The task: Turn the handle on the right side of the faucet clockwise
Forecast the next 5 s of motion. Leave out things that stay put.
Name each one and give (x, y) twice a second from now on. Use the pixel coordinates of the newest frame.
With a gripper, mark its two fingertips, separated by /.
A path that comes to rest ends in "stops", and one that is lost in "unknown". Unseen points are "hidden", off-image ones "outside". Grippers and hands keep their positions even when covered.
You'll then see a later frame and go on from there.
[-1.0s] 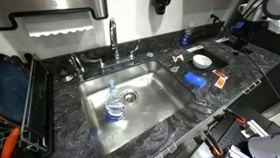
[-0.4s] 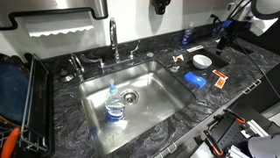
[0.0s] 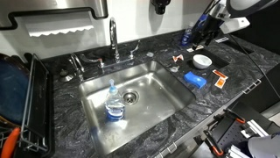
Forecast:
gripper: (206, 45)/(195, 49) (187, 42)/(175, 41) (185, 39)/(172, 38) (182, 45)/(168, 40) (174, 51)/(163, 41) (165, 49)/(158, 38) (153, 48)/(146, 37) (149, 47)/(140, 37) (147, 46)/(139, 37) (146, 48)/(138, 39) (144, 47)/(139, 42)

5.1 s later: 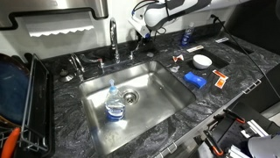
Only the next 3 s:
gripper: (143, 46)/(139, 42) (143, 44)/(142, 43) (145, 45)/(144, 44) (145, 46)/(144, 45) (146, 47)/(145, 46) (146, 48)/(145, 47) (159, 57)/(154, 52)

